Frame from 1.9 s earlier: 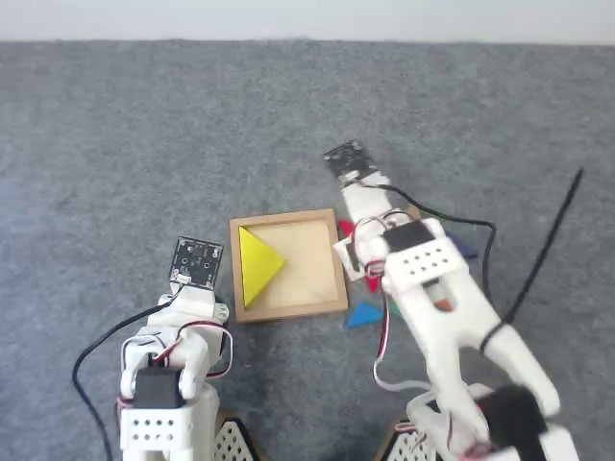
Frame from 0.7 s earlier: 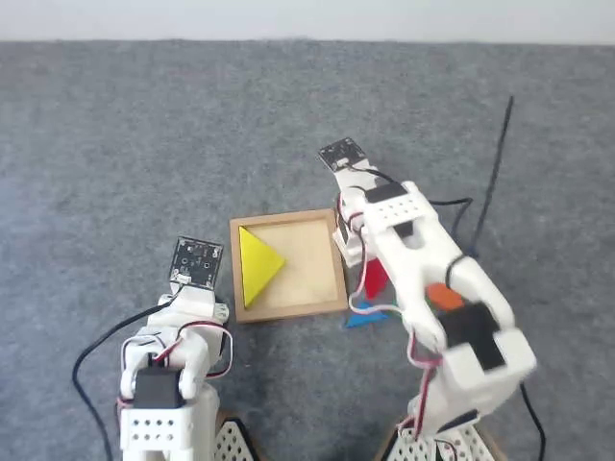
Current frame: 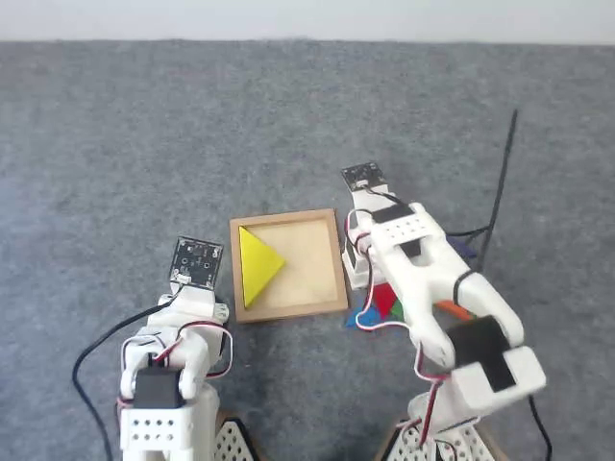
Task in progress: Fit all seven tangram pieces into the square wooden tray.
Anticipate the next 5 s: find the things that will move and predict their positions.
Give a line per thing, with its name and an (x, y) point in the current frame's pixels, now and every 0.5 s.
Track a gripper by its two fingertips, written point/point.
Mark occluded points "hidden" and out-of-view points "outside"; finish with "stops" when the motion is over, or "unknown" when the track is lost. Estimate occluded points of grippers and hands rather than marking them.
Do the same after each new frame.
large red triangle: (379, 280) (377, 276) (352, 272) (352, 272) (349, 268) (345, 264) (342, 260) (340, 257) (340, 257) (342, 256) (345, 251)
square wooden tray: (287, 264) (287, 264) (282, 265) (282, 265) (282, 265) (279, 265) (276, 265) stops
large yellow triangle: (258, 265) (258, 265) (252, 267) (252, 267) (252, 267) (249, 267) (246, 268) stops
right gripper: (370, 276)/(389, 270) (368, 273)/(386, 268) (348, 266)/(365, 259) (379, 265)/(397, 260) (382, 269)/(399, 264) (362, 269)/(379, 264) (345, 265)/(362, 258) (348, 257)/(365, 252) (373, 252)/(390, 248) (338, 263)/(357, 256) (335, 257)/(354, 251)

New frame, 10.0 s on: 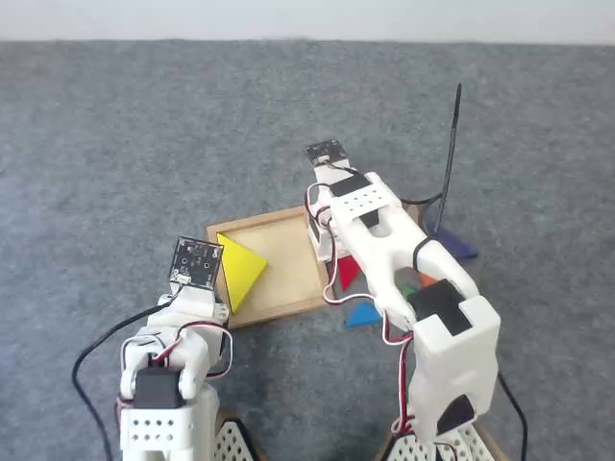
large red triangle: (345, 251) (344, 250) (337, 249) (339, 249) (340, 249) (343, 252) (352, 258) (358, 262) stops
right gripper: (332, 252)/(351, 246) (333, 251)/(351, 245) (320, 254)/(338, 246) (324, 249)/(342, 242) (327, 245)/(347, 239) (333, 244)/(353, 240) (343, 246)/(364, 246) (350, 248)/(371, 250) (344, 250)/(365, 254) (338, 252)/(358, 257) (343, 250)/(363, 256)

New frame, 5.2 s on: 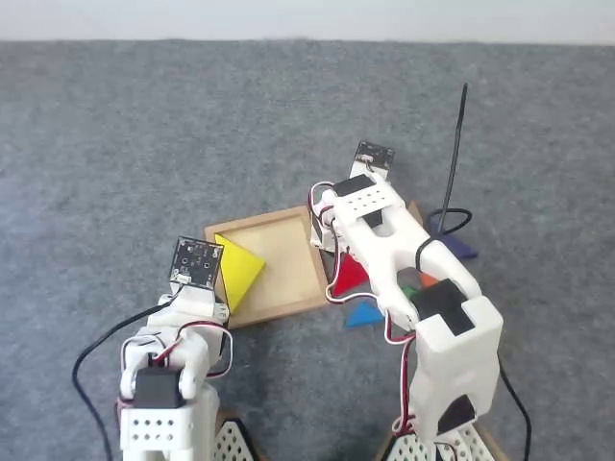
large red triangle: (356, 262) (353, 261) (343, 255) (345, 255) (339, 253) (331, 247) (326, 242) (327, 240) (322, 247) (306, 255) (289, 263)
square wooden tray: (267, 266) (267, 266) (267, 266) (267, 266) (266, 266) (265, 267) (265, 267) (265, 267) (260, 270) (242, 278) (224, 286)
large yellow triangle: (237, 270) (237, 270) (237, 270) (237, 270) (237, 270) (236, 270) (236, 270) (236, 270) (230, 274) (212, 283) (194, 293)
right gripper: (345, 250)/(365, 255) (342, 249)/(361, 254) (329, 245)/(348, 249) (332, 247)/(352, 248) (326, 251)/(345, 251) (319, 249)/(338, 249) (313, 248)/(332, 247) (319, 230)/(339, 228) (309, 236)/(329, 234) (294, 245)/(314, 241) (279, 254)/(299, 249)

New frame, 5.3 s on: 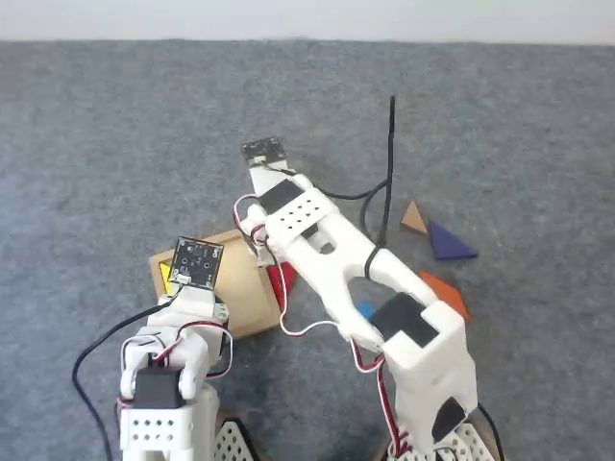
large red triangle: (279, 268) (274, 270) (276, 265) (285, 248) (287, 238) (262, 257) (217, 257) (238, 252) (236, 238) (229, 228) (227, 224)
left gripper: (196, 309)/(206, 311) (196, 309)/(206, 311) (196, 309)/(206, 311) (196, 309)/(206, 311) (184, 311)/(196, 313) (67, 336)/(106, 328) (0, 323)/(90, 334) (0, 323)/(91, 335) (4, 324)/(93, 335) (5, 324)/(93, 335) (77, 298)/(122, 308)
right gripper: (270, 259)/(290, 254) (262, 270)/(281, 262) (266, 269)/(281, 262) (282, 255)/(291, 251) (286, 250)/(295, 246) (264, 266)/(273, 261) (217, 264)/(225, 257) (234, 255)/(244, 253) (235, 233)/(248, 237) (239, 215)/(256, 219) (318, 208)/(339, 209)

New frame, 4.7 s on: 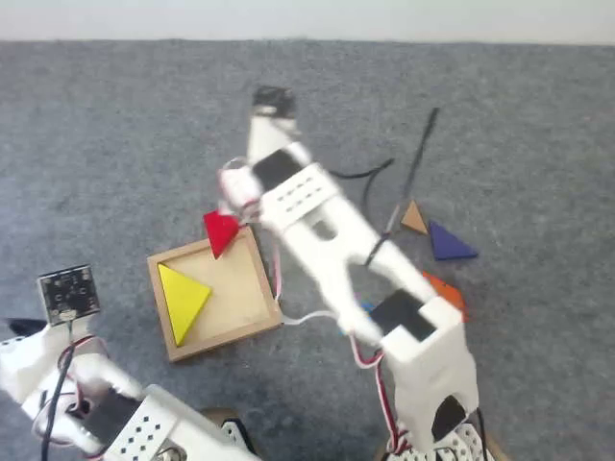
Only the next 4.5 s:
large red triangle: (227, 224) (227, 224) (227, 224) (227, 223) (227, 222) (227, 224) (227, 236) (227, 249) (228, 263) (234, 269)
large yellow triangle: (183, 300) (183, 300) (183, 300) (183, 300) (184, 302) (187, 313) stops
left gripper: (6, 324)/(93, 335) (92, 278)/(123, 285) (161, 228)/(175, 232) (205, 224)/(215, 229) (215, 241)/(223, 246) (212, 218)/(221, 223) (215, 220)/(224, 224) (220, 227)/(229, 232) (225, 235)/(234, 240) (219, 243)/(228, 248)
right gripper: (240, 207)/(259, 211) (348, 216)/(369, 215) (400, 260)/(420, 257) (413, 285)/(433, 281) (412, 285)/(431, 281) (412, 285)/(431, 281) (412, 284)/(431, 280) (412, 282)/(431, 278) (412, 280)/(431, 277) (421, 279)/(440, 277)

